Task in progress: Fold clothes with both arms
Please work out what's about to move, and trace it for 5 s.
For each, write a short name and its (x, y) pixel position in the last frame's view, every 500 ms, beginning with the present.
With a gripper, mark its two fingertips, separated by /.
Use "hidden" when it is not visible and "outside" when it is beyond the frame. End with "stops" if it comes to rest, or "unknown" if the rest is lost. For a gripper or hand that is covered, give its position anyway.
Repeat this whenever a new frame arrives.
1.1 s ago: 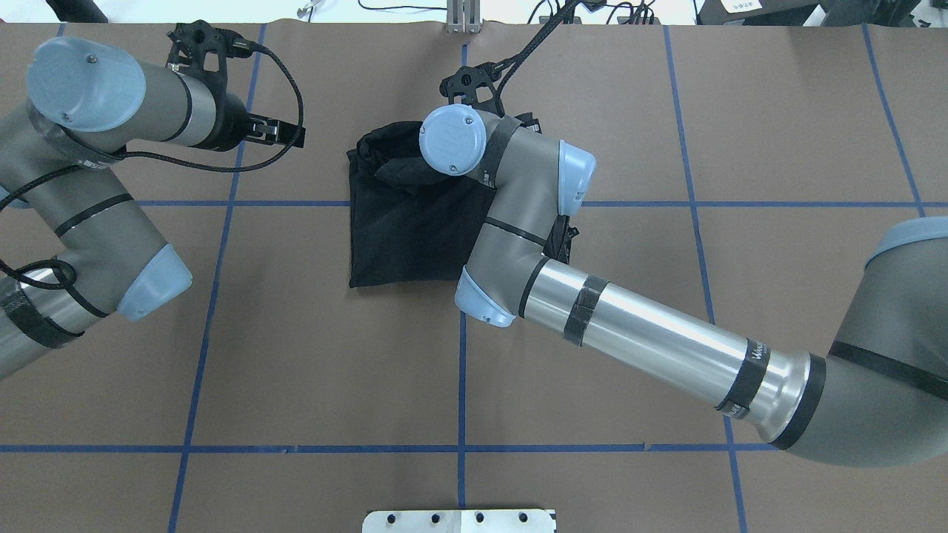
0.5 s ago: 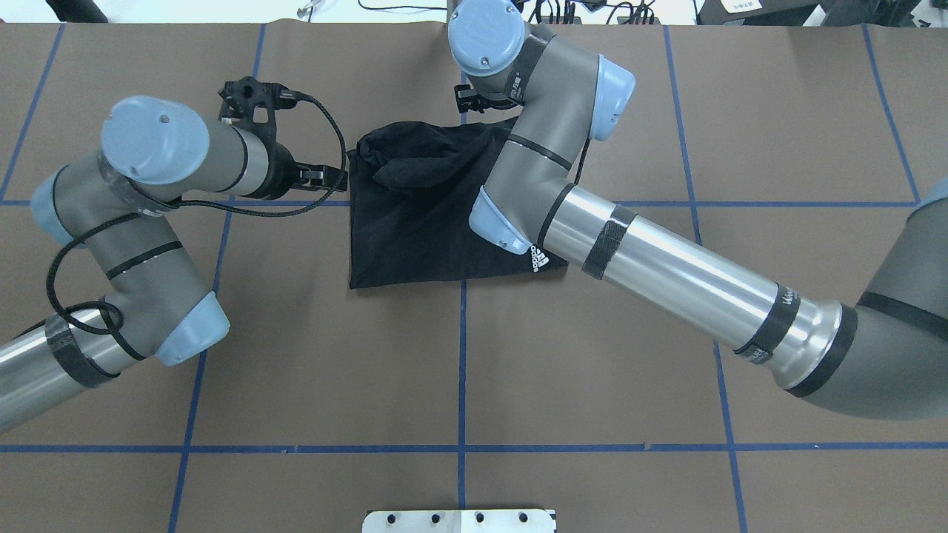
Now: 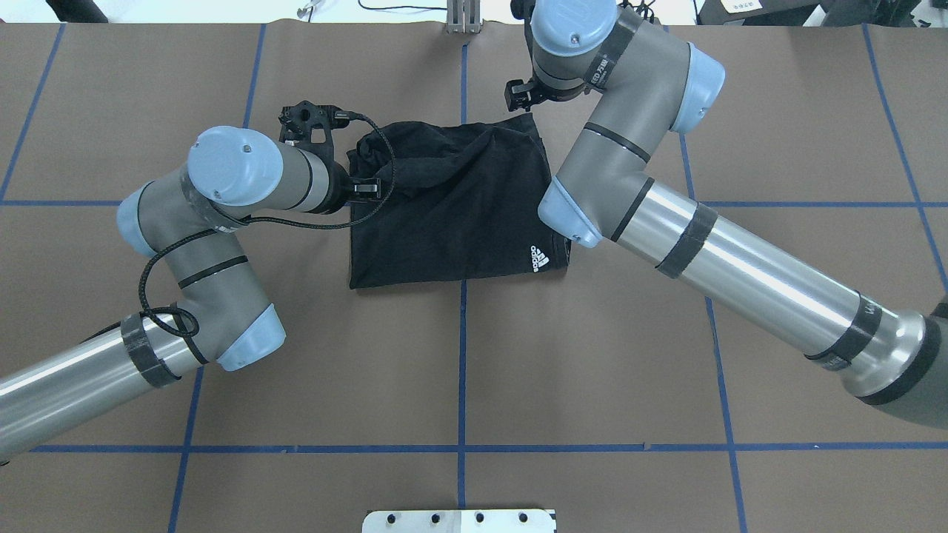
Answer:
robot's left gripper: (339, 195)/(387, 196) (381, 189)/(403, 189) (396, 162)/(396, 162) (387, 95)/(387, 95) (370, 74)/(384, 73) (297, 80)/(350, 88) (140, 73)/(201, 102) outside/(6, 118) outside outside outside
robot's right gripper: (527, 106)/(581, 90) (540, 110)/(594, 93) (542, 112)/(595, 95) (544, 115)/(597, 99) (543, 118)/(596, 102) (582, 109)/(637, 96) (729, 122)/(787, 102) (940, 178)/outside outside outside outside

